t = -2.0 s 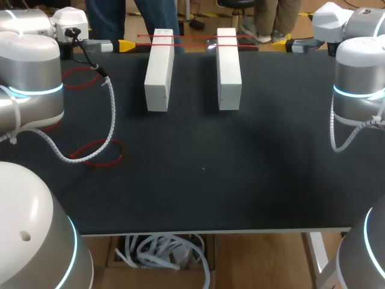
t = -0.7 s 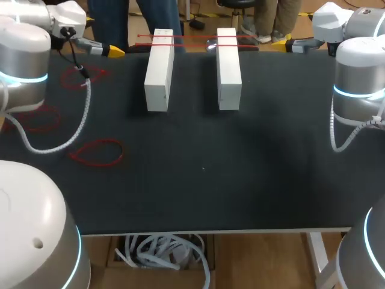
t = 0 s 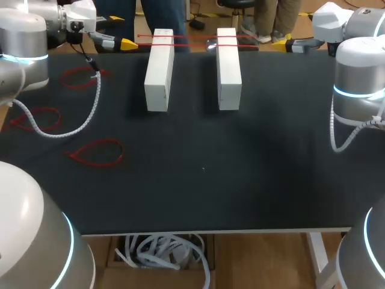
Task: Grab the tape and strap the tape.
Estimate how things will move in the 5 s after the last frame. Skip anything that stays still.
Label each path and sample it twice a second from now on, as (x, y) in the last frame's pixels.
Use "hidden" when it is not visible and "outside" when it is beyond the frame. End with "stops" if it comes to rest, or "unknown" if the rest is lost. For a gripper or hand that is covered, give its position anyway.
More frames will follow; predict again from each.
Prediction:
robot's left gripper: (129, 33) (131, 33) (133, 36) (136, 42) (135, 45) (135, 44) (136, 44) (137, 44) (137, 45) (139, 46) (140, 37)

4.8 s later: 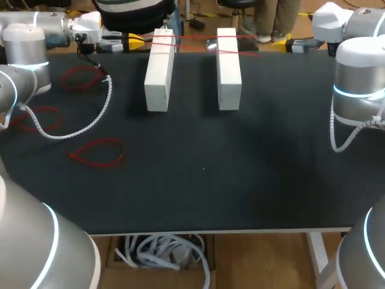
red zip tie: (199, 48) (201, 43) (206, 33) (208, 28) (216, 23) (229, 17) (238, 15) (241, 14) (240, 14) (240, 12) (240, 9)
robot's left gripper: (140, 41) (143, 27) (148, 18) (151, 16) (157, 16) (180, 6) (189, 7) stops

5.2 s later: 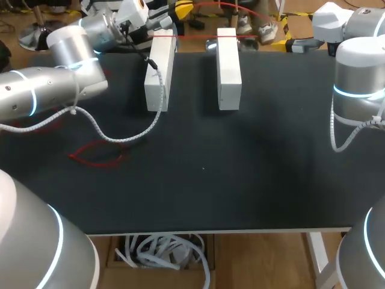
robot's right gripper: (292, 32) (292, 32) (293, 32) (295, 41) (290, 37) (291, 35) (292, 32) (294, 23) (297, 21) (287, 23) (298, 19)

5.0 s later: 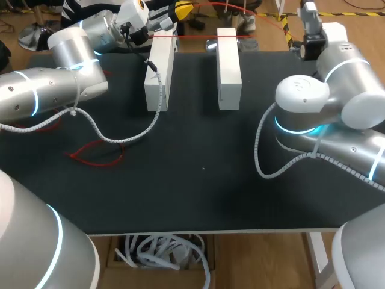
red zip tie: (247, 10) (247, 11) (249, 10) (249, 9) (250, 9) (252, 9) (254, 9) (254, 8) (254, 7) (252, 6) (251, 4)
robot's left gripper: (189, 6) (189, 6) (189, 6) (189, 6) (189, 6) (189, 6) (189, 6) (189, 6) (189, 6) (191, 8) outside
robot's right gripper: (298, 19) (298, 19) (299, 23) (299, 26) (302, 28) (301, 26) stops

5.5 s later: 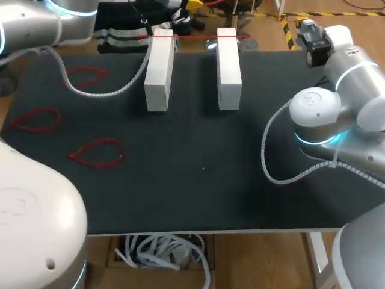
red zip tie: (250, 3) (250, 2) (249, 2) (250, 2) (251, 3) (253, 4) (255, 6) (261, 13) (265, 19) (268, 25) (270, 28)
robot's left gripper: (198, 1) (203, 5) (204, 3) (211, 5) (219, 4) (224, 3) stops
robot's right gripper: (299, 24) (299, 24) (299, 24) (299, 24) (299, 24) (299, 24) (307, 24) (314, 19) (320, 4) outside outside

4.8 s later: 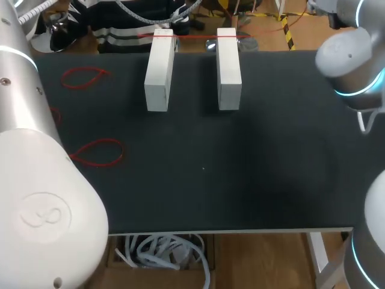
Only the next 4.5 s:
red zip tie: (271, 28) (270, 28) (269, 28) (266, 29) (257, 33) (250, 36) (245, 35) (240, 34) stops

